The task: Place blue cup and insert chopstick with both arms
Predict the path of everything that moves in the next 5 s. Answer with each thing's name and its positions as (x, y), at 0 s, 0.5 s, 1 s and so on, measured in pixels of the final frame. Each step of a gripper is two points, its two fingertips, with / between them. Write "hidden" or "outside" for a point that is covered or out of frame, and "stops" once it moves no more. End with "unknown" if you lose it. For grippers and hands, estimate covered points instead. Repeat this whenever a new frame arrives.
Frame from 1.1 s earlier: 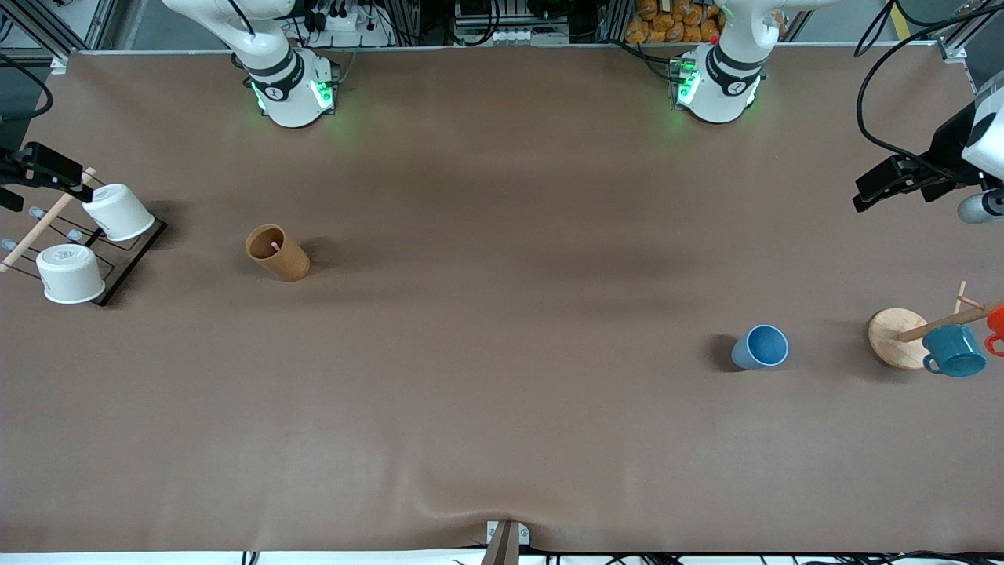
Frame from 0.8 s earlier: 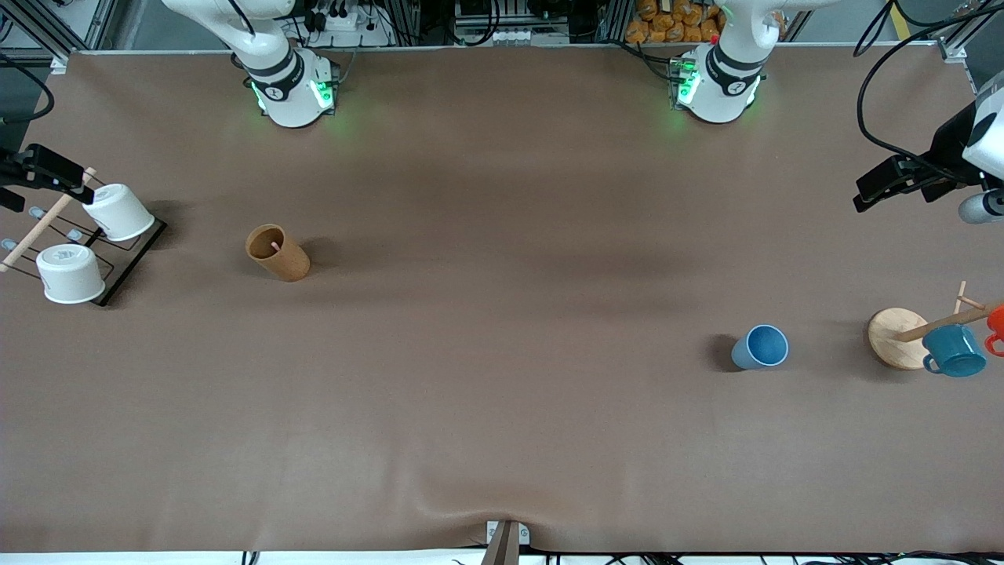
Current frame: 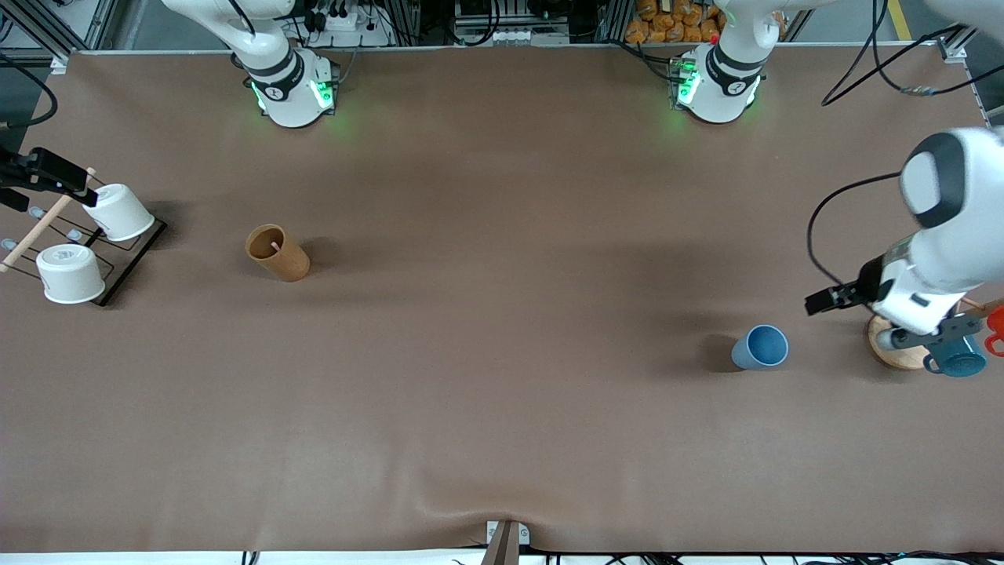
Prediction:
blue cup: (761, 348) (761, 348) (761, 348) (706, 332) (650, 314) (587, 290) (508, 245) (491, 239) stops
robot's left gripper: (810, 310)/(859, 300) (786, 330)/(830, 320) (774, 342)/(810, 334) (778, 344)/(782, 343) (712, 338)/(714, 339) (599, 287)/(601, 287) (523, 238)/(525, 238) (503, 233)/(505, 233) (499, 241)/(529, 237) (621, 271)/(675, 254) (748, 303)/(799, 276)
robot's right gripper: (30, 205)/(94, 201) (70, 217)/(133, 209) (159, 242)/(215, 227) (212, 249)/(263, 231) (241, 257)/(288, 234) (249, 259)/(290, 233) (251, 260)/(292, 235) (259, 255)/(283, 240) (260, 254)/(282, 241) (268, 248)/(272, 246) (266, 244)/(270, 241)

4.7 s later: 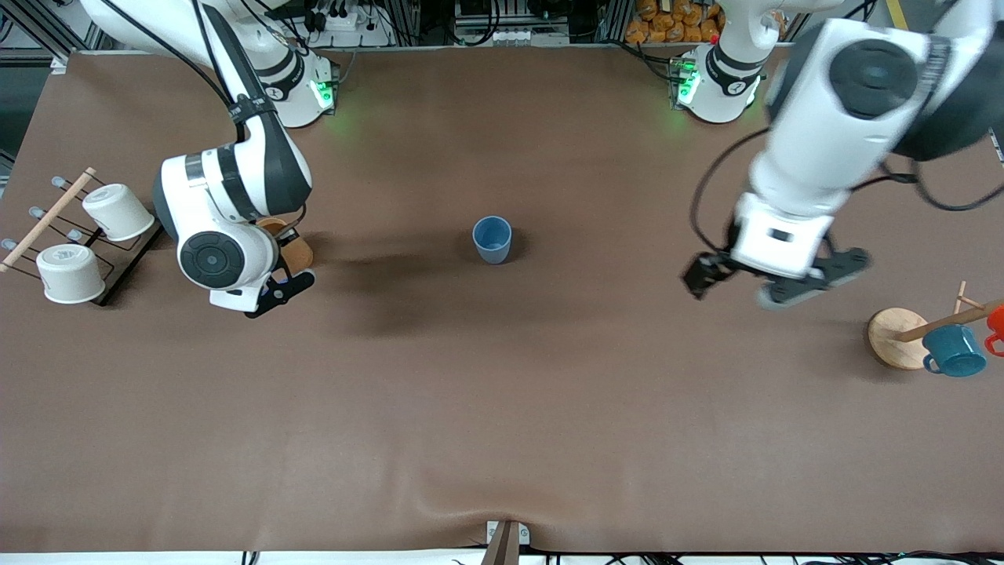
pink chopstick: hidden hidden (272, 240) (308, 241) (366, 237) (445, 225) (477, 220) (476, 229) (476, 239) stops
robot's left gripper: (698, 294)/(751, 272) (781, 297)/(833, 270) (844, 254)/(905, 234) (871, 219)/(939, 210) (859, 214)/(926, 208) (853, 220)/(920, 215) (845, 234)/(911, 230) stops
robot's right gripper: (268, 247)/(272, 245) (259, 239)/(263, 237) (237, 231)/(242, 228) (247, 210)/(252, 207) (344, 235)/(348, 231) (438, 202)/(442, 198) (453, 200)/(457, 197) (465, 205)/(469, 201) (466, 206)/(470, 202) (458, 215)/(478, 195) (426, 235)/(465, 201)

